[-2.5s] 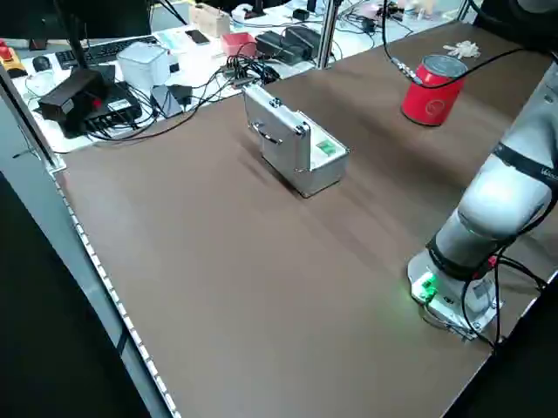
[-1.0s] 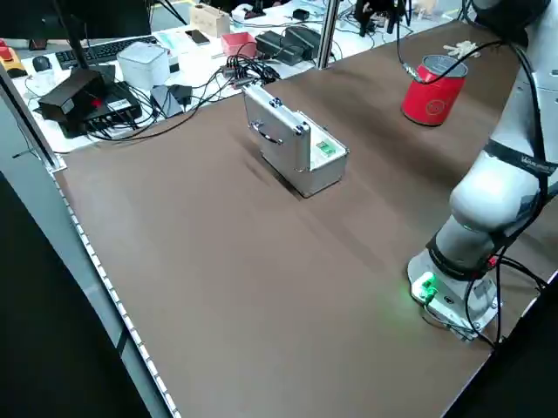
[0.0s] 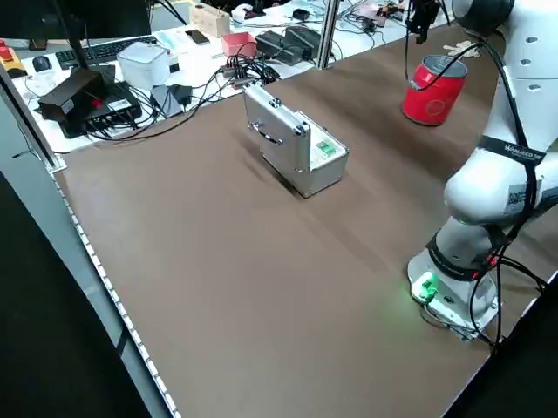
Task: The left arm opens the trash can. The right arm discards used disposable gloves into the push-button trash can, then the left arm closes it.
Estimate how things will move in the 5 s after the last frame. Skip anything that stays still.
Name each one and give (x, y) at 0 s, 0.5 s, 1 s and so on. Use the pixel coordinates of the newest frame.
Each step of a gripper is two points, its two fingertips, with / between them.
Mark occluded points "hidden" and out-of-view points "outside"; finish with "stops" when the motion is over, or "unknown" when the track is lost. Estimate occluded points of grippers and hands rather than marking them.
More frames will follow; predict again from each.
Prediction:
left gripper: (418, 44)/(423, 42) (428, 46)/(433, 45) (439, 49)/(444, 48) (447, 52)/(452, 51) (449, 56)/(453, 56) (448, 59)/(452, 58) stops

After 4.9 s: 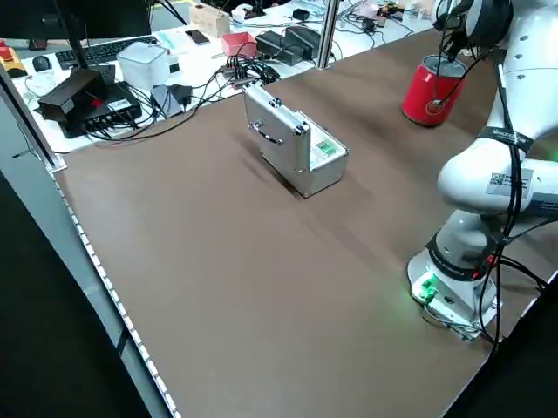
white disposable glove: (463, 50) (465, 49) (466, 48) (470, 42) (474, 37) (476, 35) (473, 39) (470, 42) (464, 41) (457, 41) (452, 41)
left gripper: (449, 62)/(453, 61) (449, 59)/(453, 58) (449, 56)/(453, 55) (425, 45)/(430, 44) (401, 34)/(406, 33) (374, 24)/(378, 23) (338, 19)/(343, 19) (307, 22)/(311, 21) outside outside outside
right gripper: (467, 48)/(473, 47) (468, 45)/(473, 44) (469, 42)/(474, 41) (472, 34)/(478, 33) (476, 26)/(481, 26) (477, 22)/(482, 22) (474, 25)/(479, 25) (469, 28)/(474, 28) (464, 30)/(469, 29) (459, 31)/(464, 30) (454, 34)/(460, 33)

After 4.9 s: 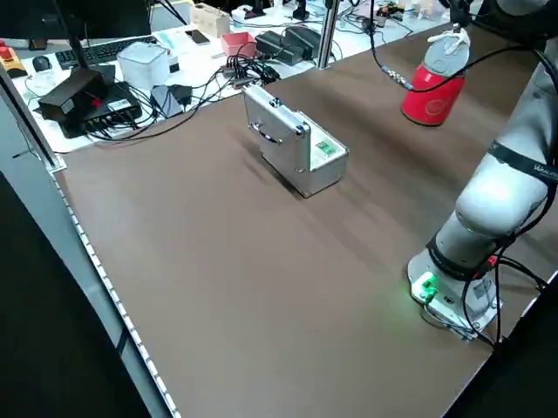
left gripper: outside outside outside outside outside outside outside outside (350, 10)/(354, 9) (366, 23)/(370, 22) (387, 41)/(392, 40)
right gripper: (455, 32)/(460, 31) (452, 39)/(457, 38) (449, 46)/(455, 45) (445, 46)/(458, 44) outside outside outside outside outside outside outside

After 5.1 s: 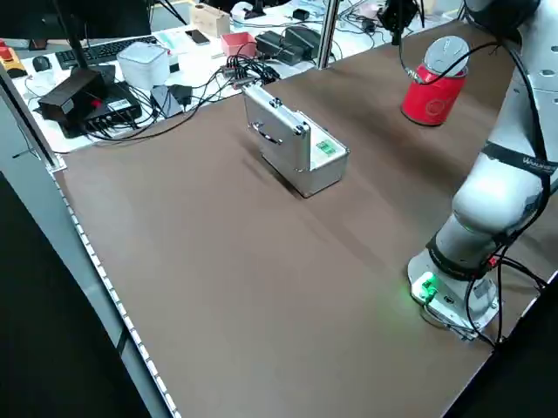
left gripper: (393, 45)/(398, 44) (409, 45)/(413, 44) (425, 45)/(429, 44) (439, 43)/(444, 42) (447, 37)/(451, 36) (452, 39)/(457, 38) (457, 42)/(461, 41) (456, 51)/(460, 50) (455, 61)/(459, 60) stops

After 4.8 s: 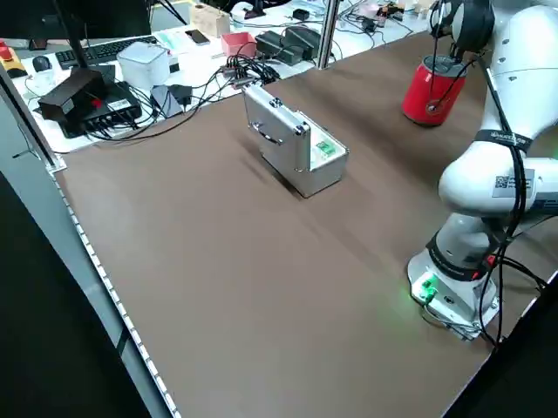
left gripper: (455, 64)/(459, 63) (455, 64)/(459, 63) (454, 60)/(459, 59) (452, 51)/(457, 50) (450, 42)/(454, 41) (442, 33)/(447, 32) (424, 24)/(429, 22) (380, 24)/(394, 19) (342, 24)/(363, 16) outside outside

